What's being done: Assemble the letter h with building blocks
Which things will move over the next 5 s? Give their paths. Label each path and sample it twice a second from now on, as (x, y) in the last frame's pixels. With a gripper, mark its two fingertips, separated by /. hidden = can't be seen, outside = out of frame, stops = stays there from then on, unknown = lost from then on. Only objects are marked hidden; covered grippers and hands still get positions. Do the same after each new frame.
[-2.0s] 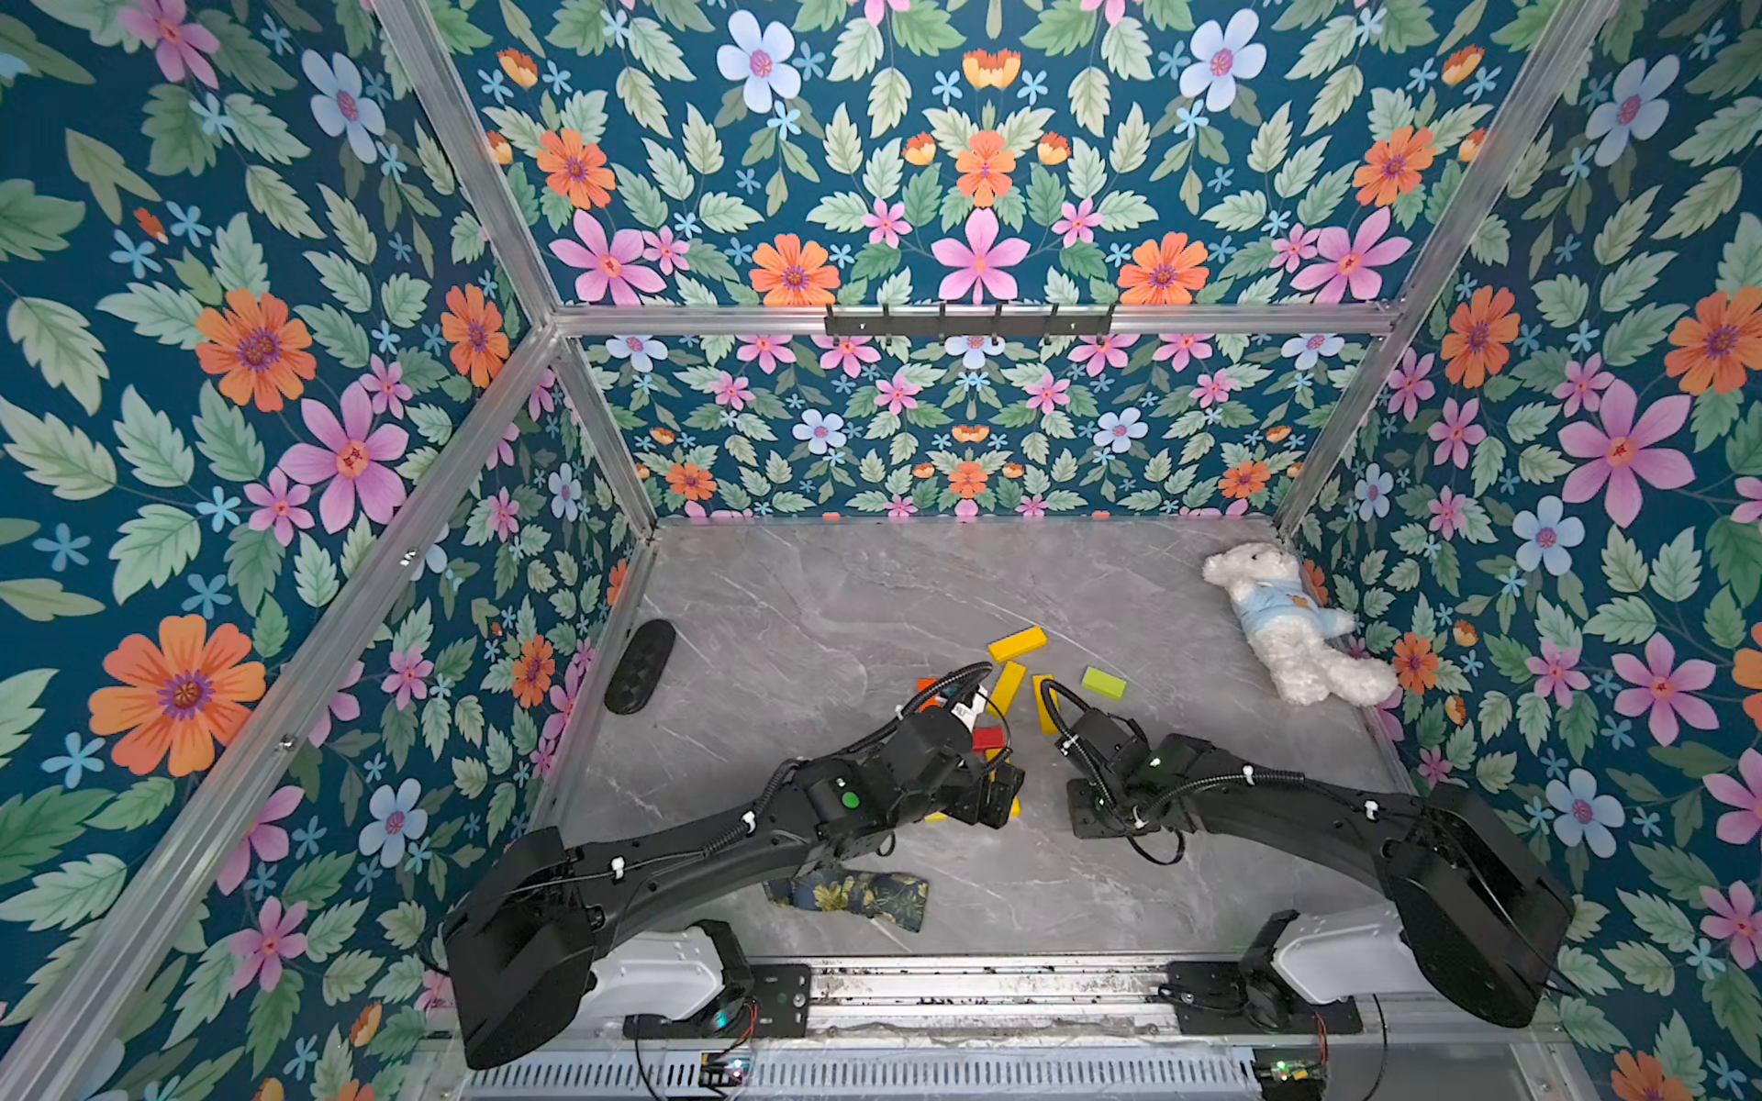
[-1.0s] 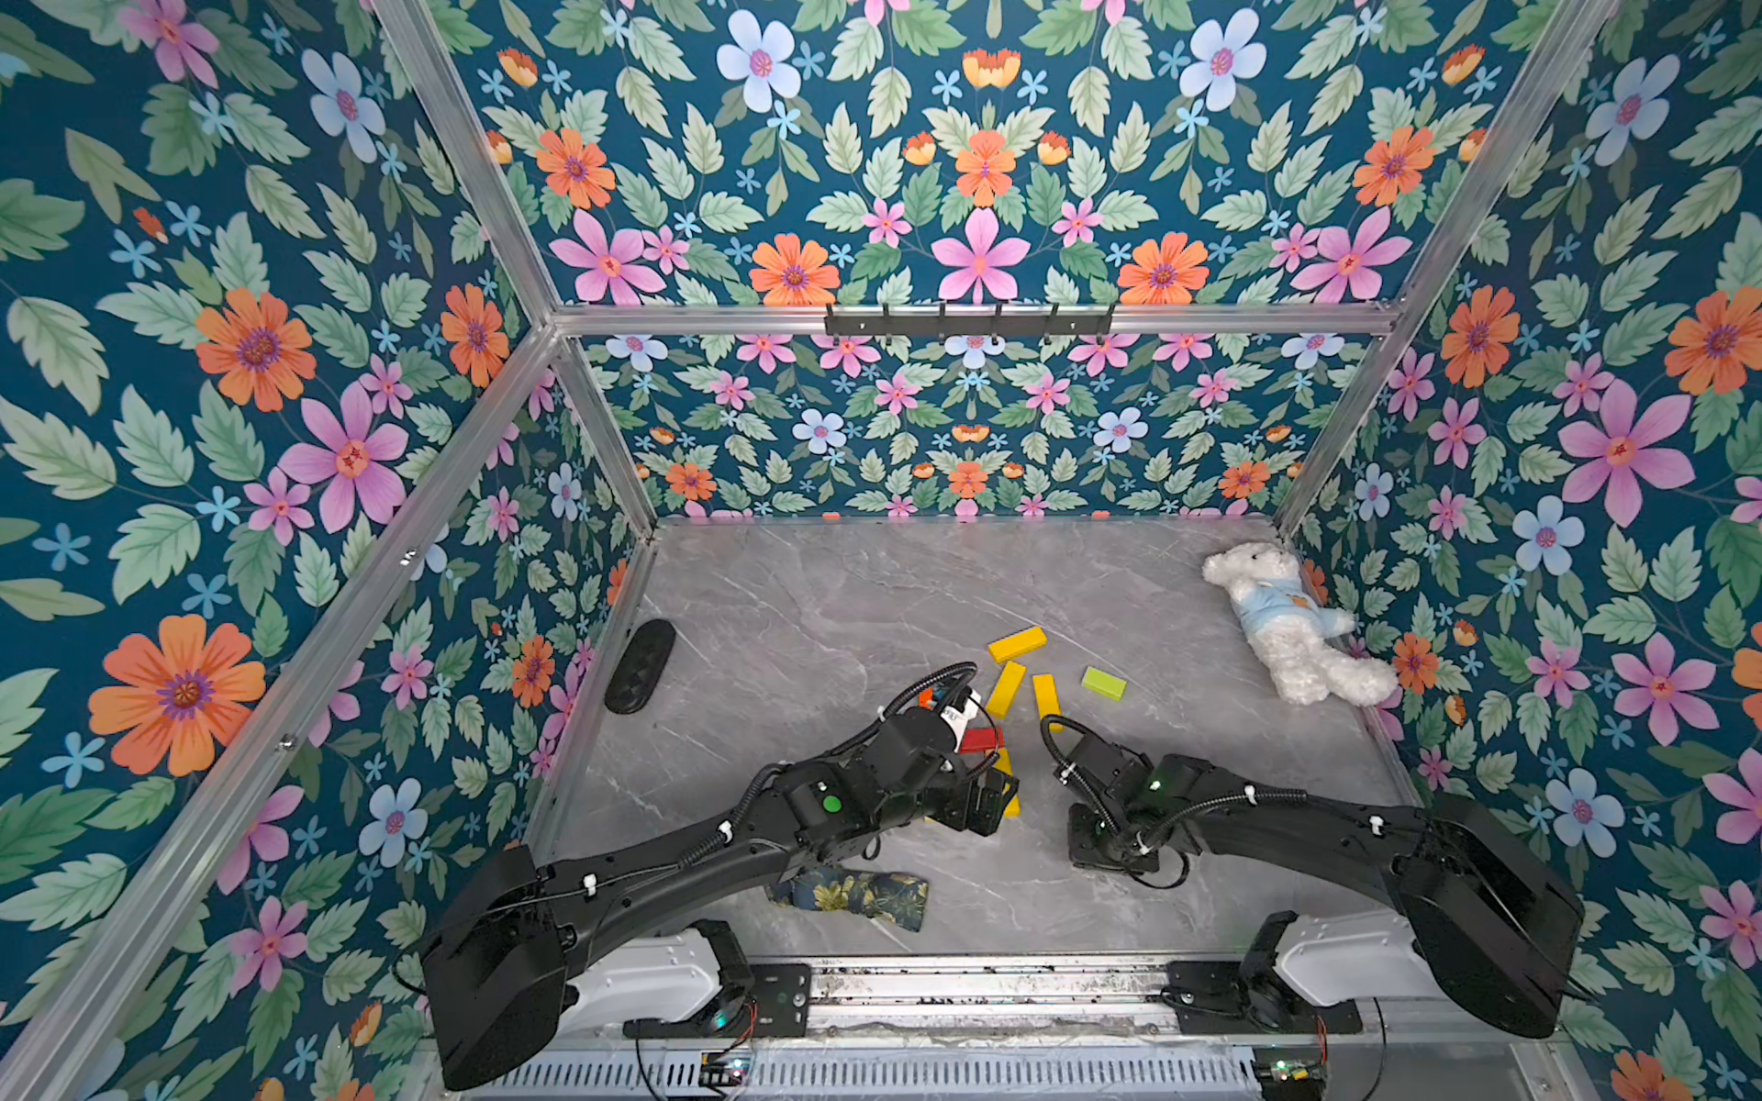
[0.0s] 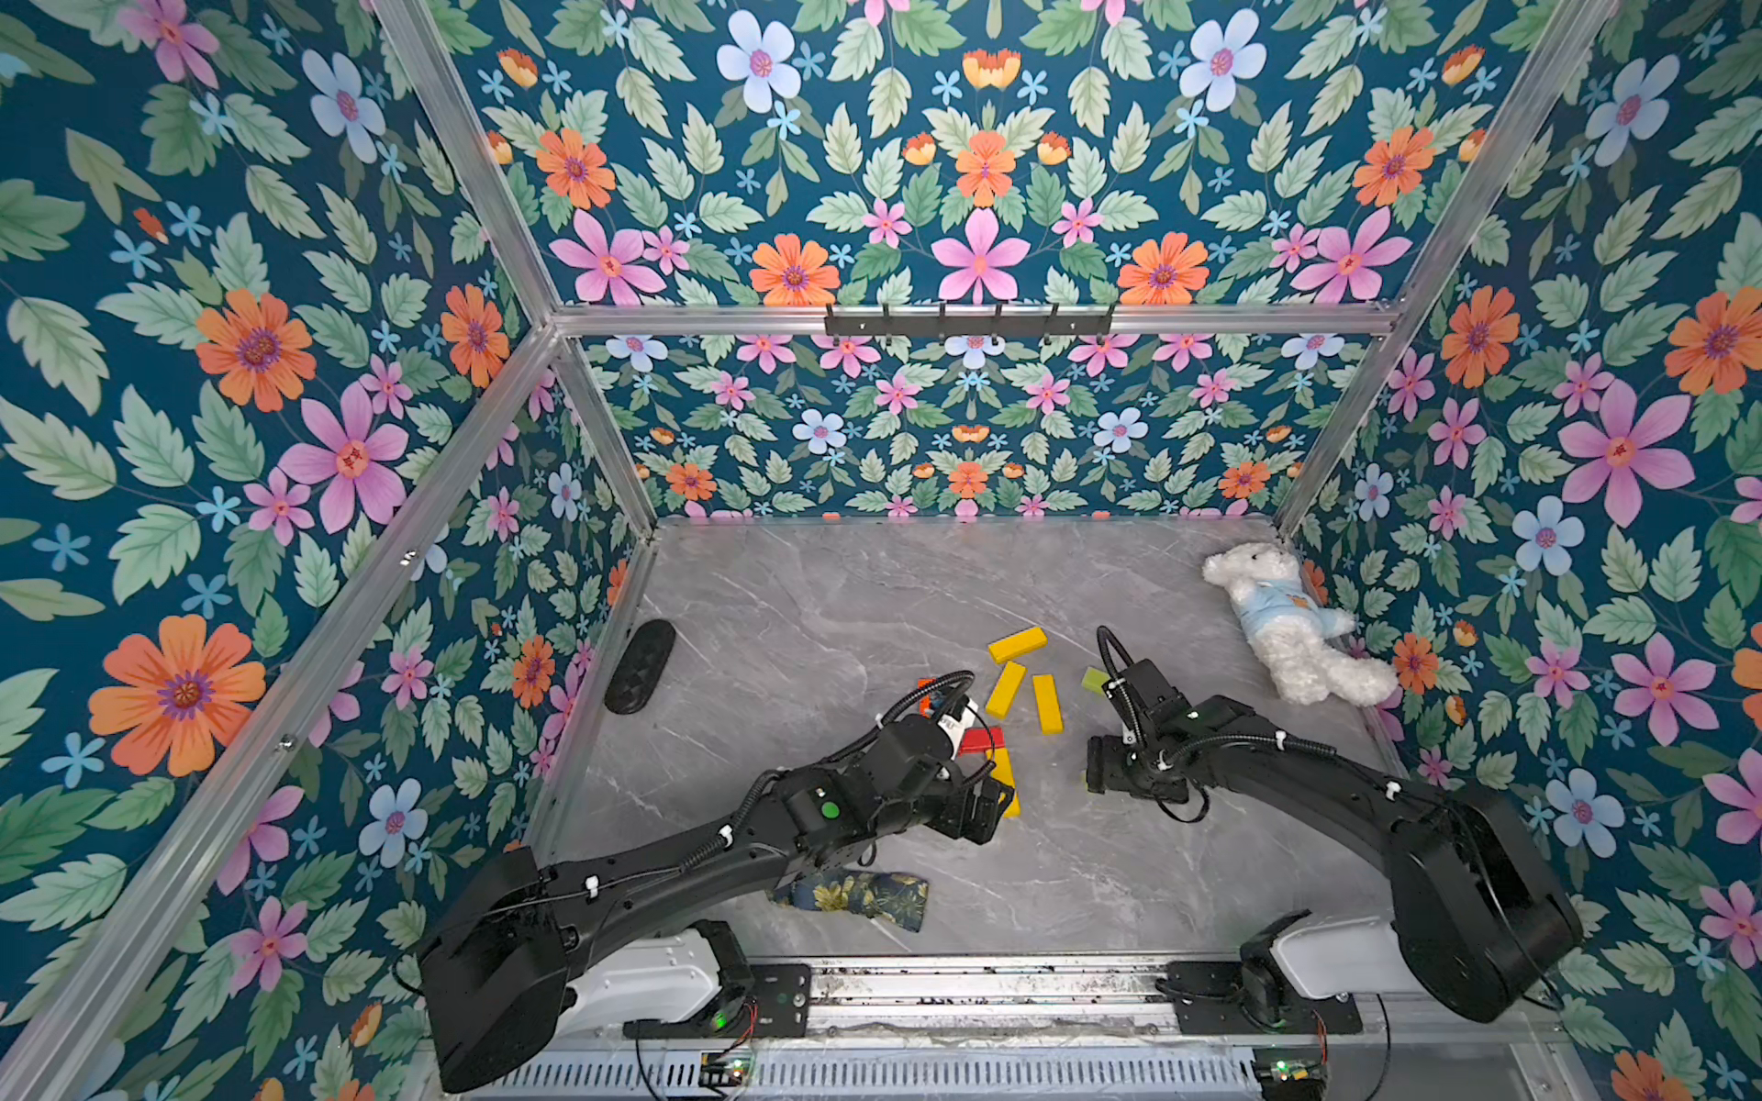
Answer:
robot's right gripper: (1088, 779)/(1141, 786) (1077, 785)/(1130, 782) (1067, 770)/(1108, 767) (1047, 758)/(1087, 755) stops

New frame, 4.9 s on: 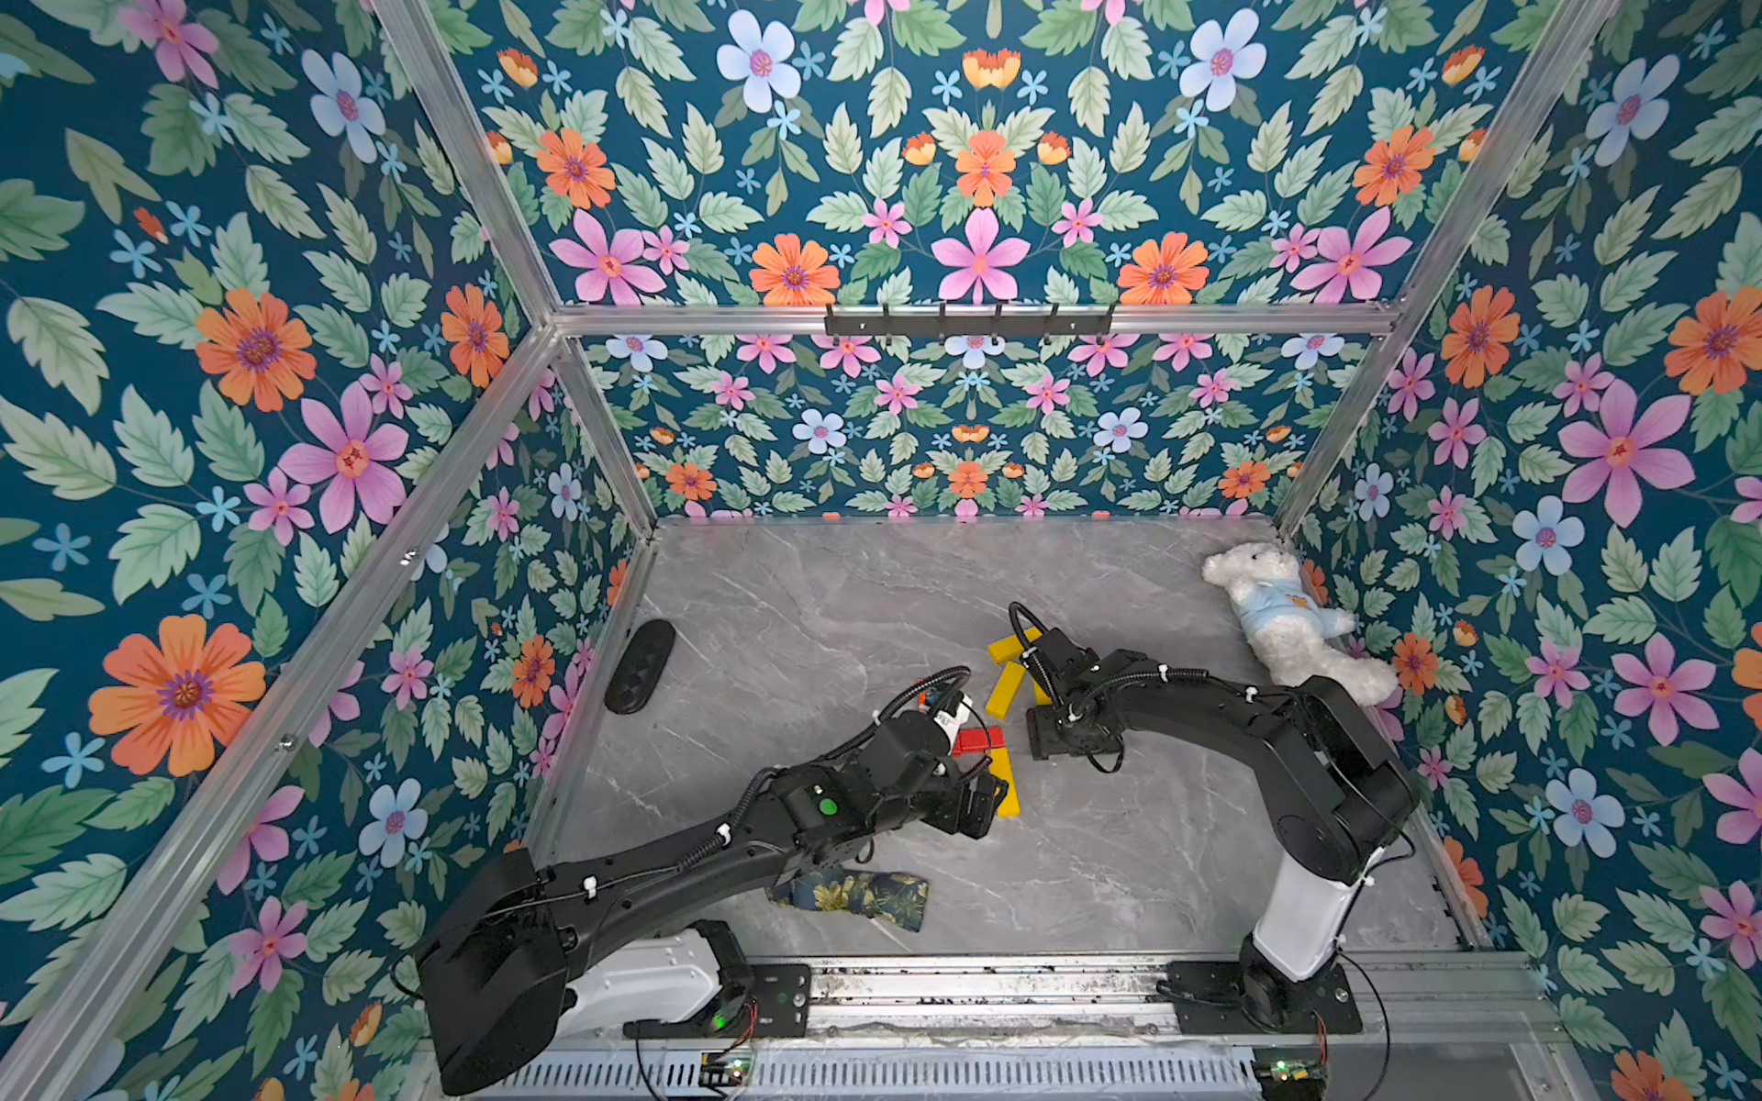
lime green block: hidden hidden hidden hidden (1101, 683) hidden hidden hidden hidden (1118, 735) (1118, 735)
robot's right gripper: (1043, 750)/(1093, 744) (1030, 713)/(1085, 708) (1083, 679)/(1137, 696) (1079, 677)/(1133, 702) (1083, 678)/(1129, 698) (1091, 689)/(1130, 698) (1102, 721)/(1142, 721) (1103, 741)/(1144, 737) (1097, 744)/(1144, 740) (1118, 721)/(1161, 725) (1114, 736)/(1150, 740)

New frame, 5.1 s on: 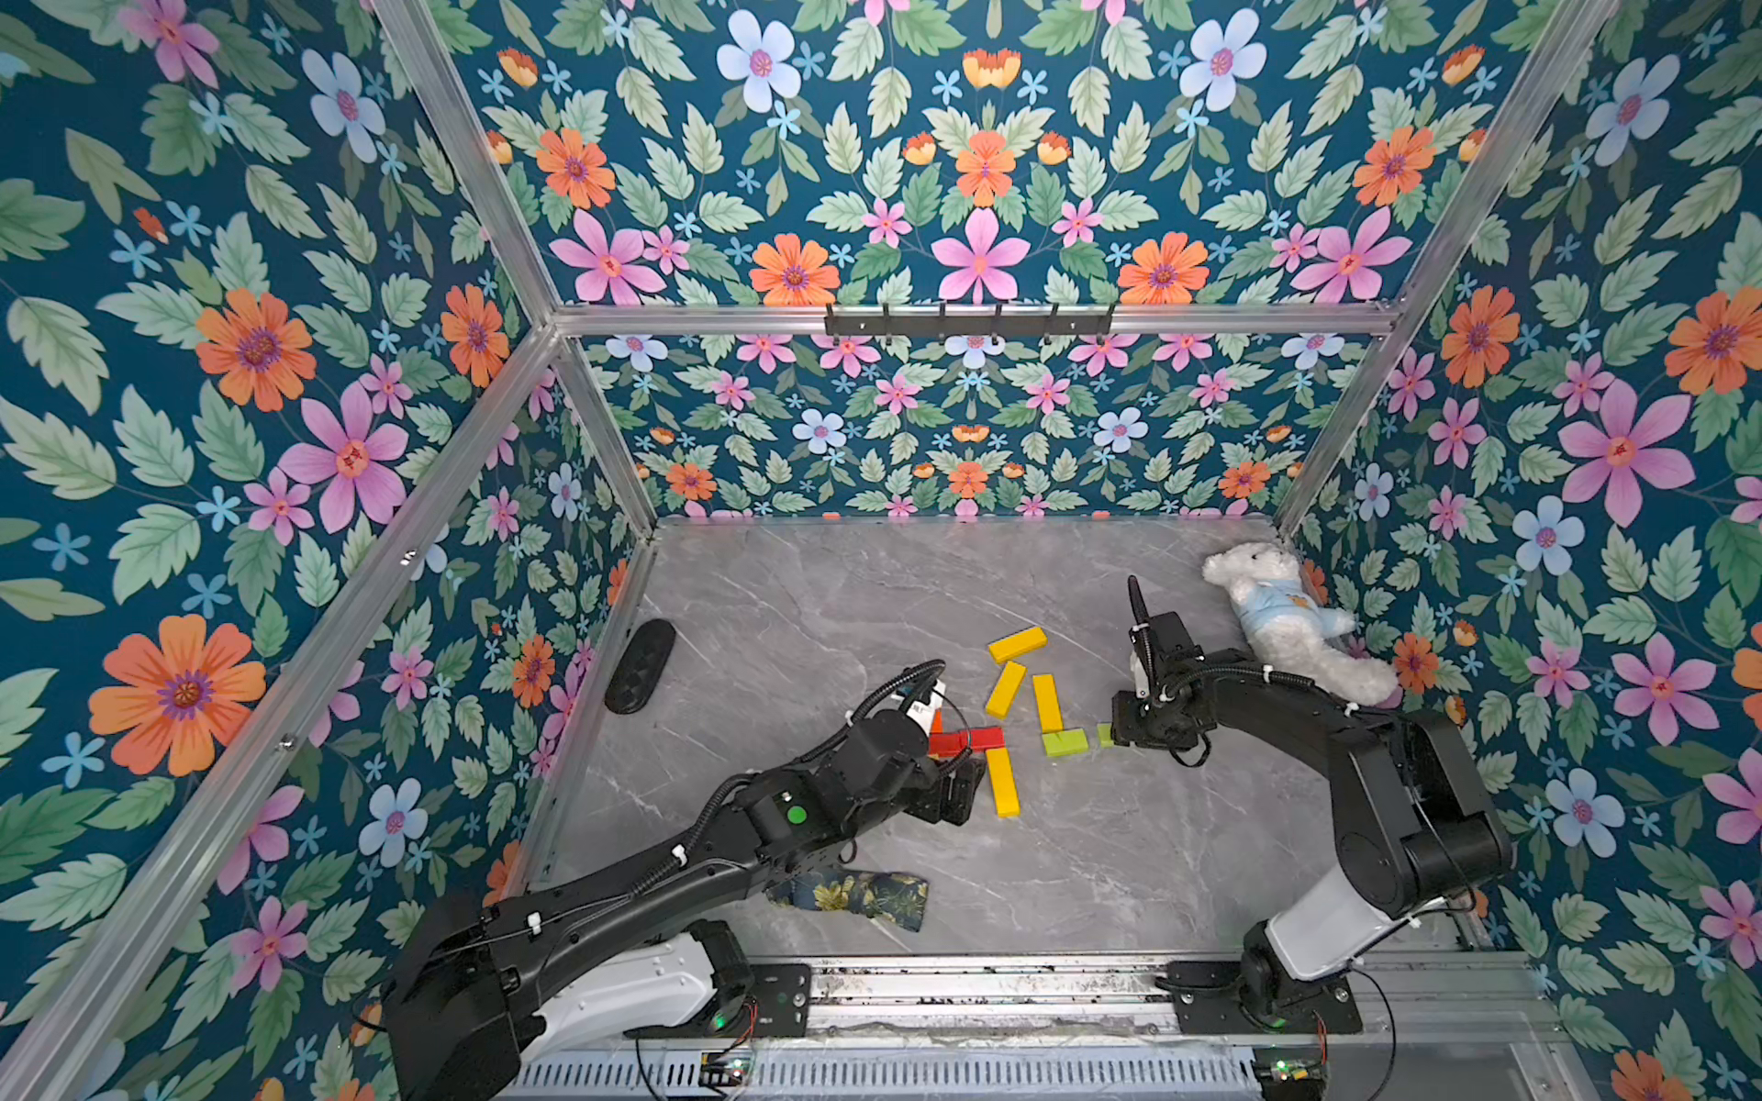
robot's right gripper: (1113, 735)/(1148, 739) (1103, 731)/(1136, 734) (1097, 735)/(1128, 737) (1094, 737)/(1128, 740) (1095, 718)/(1136, 721) (1106, 696)/(1141, 700) (1145, 738)/(1171, 743) (1134, 739)/(1159, 744) (1131, 737)/(1155, 742) (1127, 733)/(1155, 739) (1101, 693)/(1136, 699)

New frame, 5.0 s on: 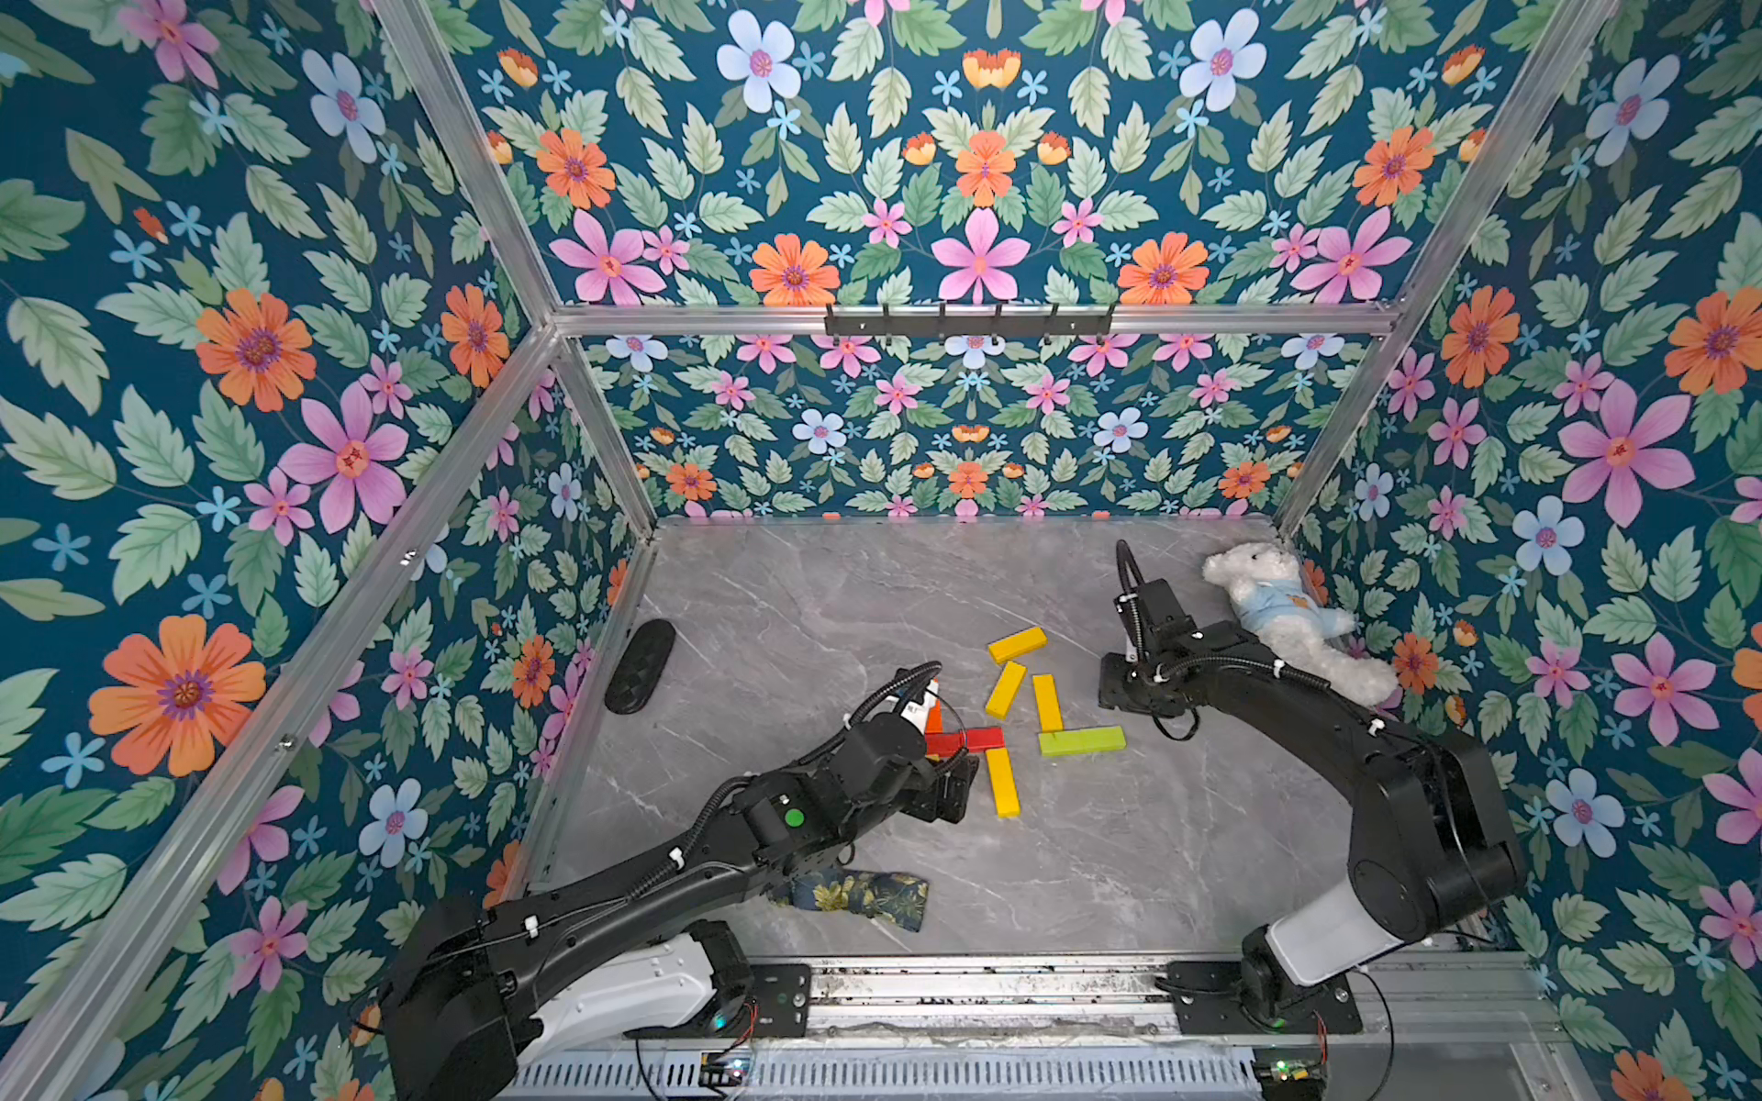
long yellow block: (1005, 688) (1005, 688) (1005, 688) (1005, 688) hidden hidden hidden (1063, 817) (1062, 807) (1060, 797) (1060, 792)
robot's left gripper: (908, 741)/(976, 763) (884, 734)/(955, 751) (869, 726)/(942, 741) stops
robot's right gripper: (1101, 693)/(1136, 699) (991, 670)/(1027, 679) (990, 693)/(1025, 703) (986, 694)/(1015, 702) (986, 687)/(1005, 690) (1016, 710)/(1036, 709) (1062, 832)/(1082, 830) (1053, 833)/(1073, 832) (1053, 814)/(1072, 813) stops

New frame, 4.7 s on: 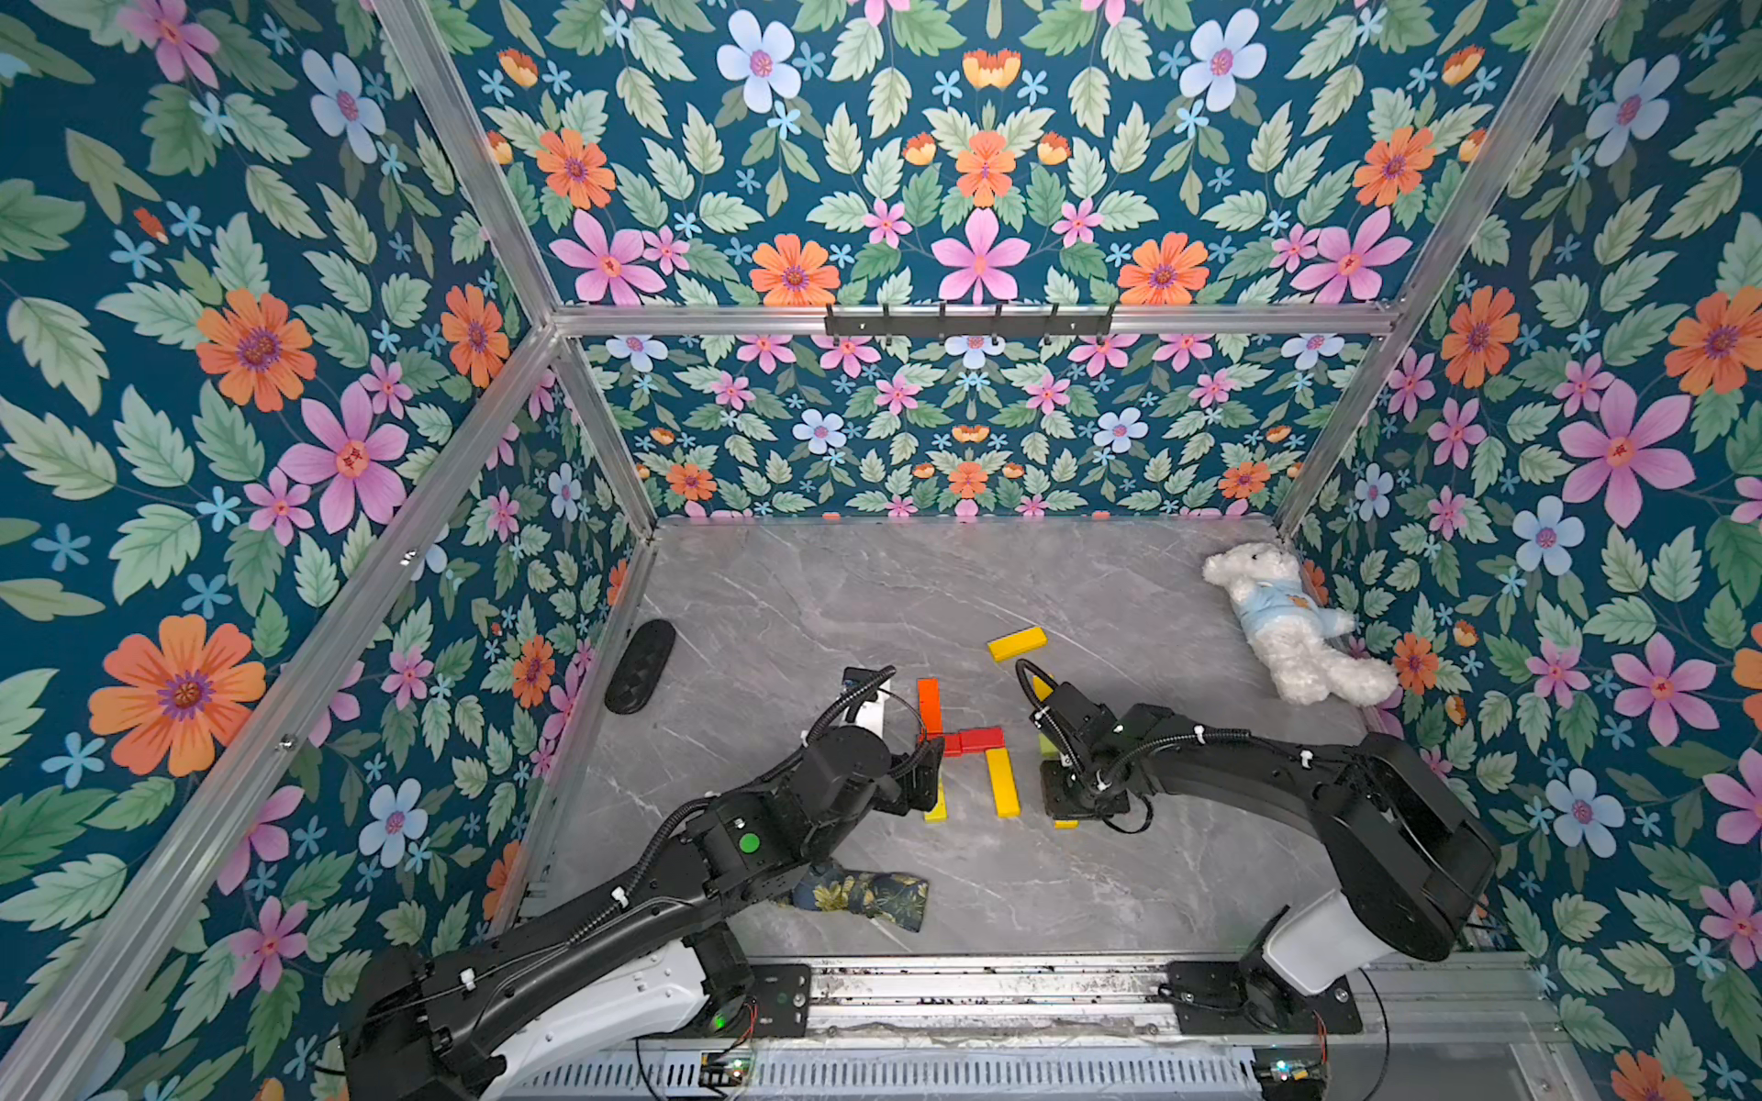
robot's left gripper: (869, 730)/(942, 744) (868, 729)/(940, 743) (867, 729)/(940, 742) (866, 728)/(939, 741) (877, 724)/(948, 735) (941, 661)/(1004, 675) (973, 618)/(1027, 644) (985, 633)/(1025, 657) (1001, 639)/(1020, 651) (996, 634)/(1011, 643) (987, 622)/(1005, 629)
robot's right gripper: (1051, 807)/(1071, 807) (1050, 805)/(1070, 804) (1048, 804)/(1072, 803) (1044, 797)/(1077, 796) (1059, 748)/(1098, 754) (1085, 752)/(1122, 763) (1096, 754)/(1131, 763) (1102, 750)/(1138, 759) stops

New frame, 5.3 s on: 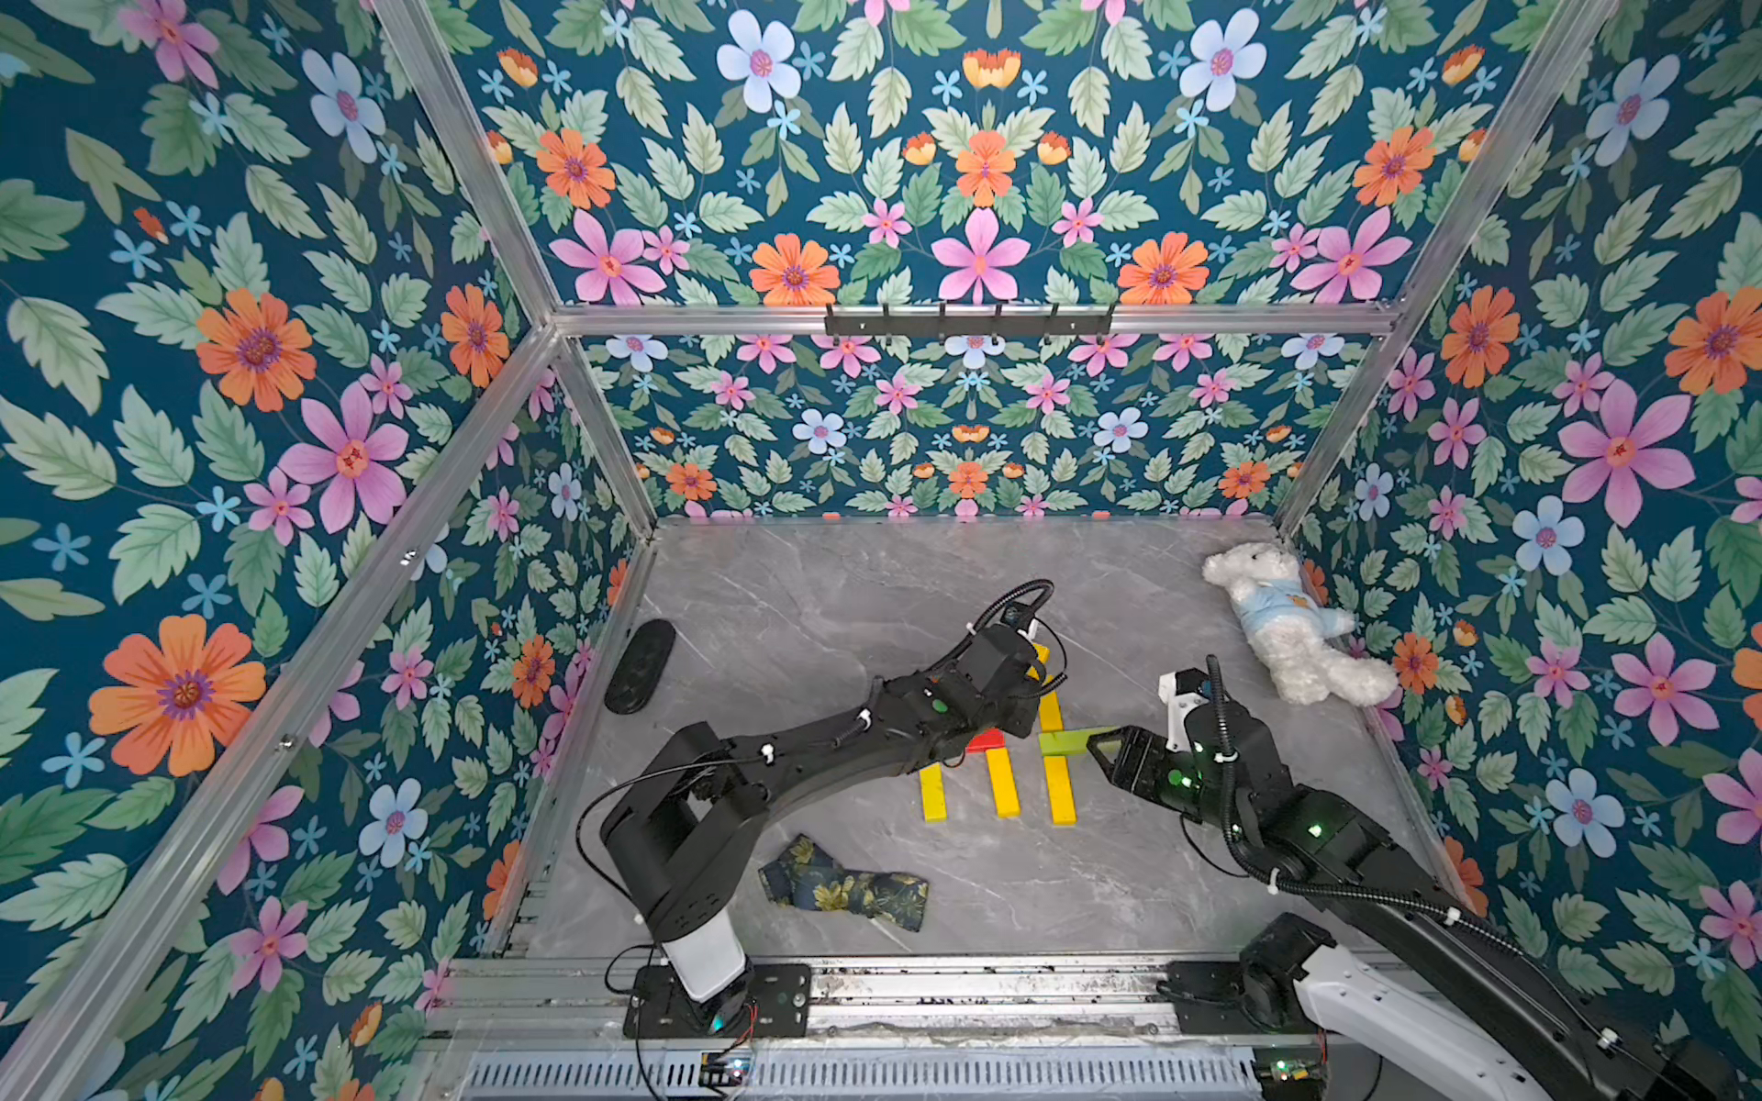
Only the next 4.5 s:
long yellow block: (1032, 669) (1055, 707) (1065, 718) (1068, 721) (1105, 784) (1110, 812) (1119, 813) stops
robot's left gripper: (1009, 677)/(1030, 685) (1040, 717)/(1062, 725) (1054, 736)/(1075, 746) (1033, 726)/(1085, 747) (953, 727)/(1020, 755) (934, 732)/(1001, 760) (925, 730)/(994, 759) stops
robot's right gripper: (1087, 742)/(1118, 755) (1061, 710)/(1085, 721) (1064, 707)/(1077, 713) (1067, 707)/(1074, 710) (1106, 754)/(1112, 758) (1102, 791)/(1109, 795) (1102, 790)/(1110, 794) (1119, 780)/(1154, 797) (1113, 801)/(1156, 815) (1122, 820)/(1146, 826)

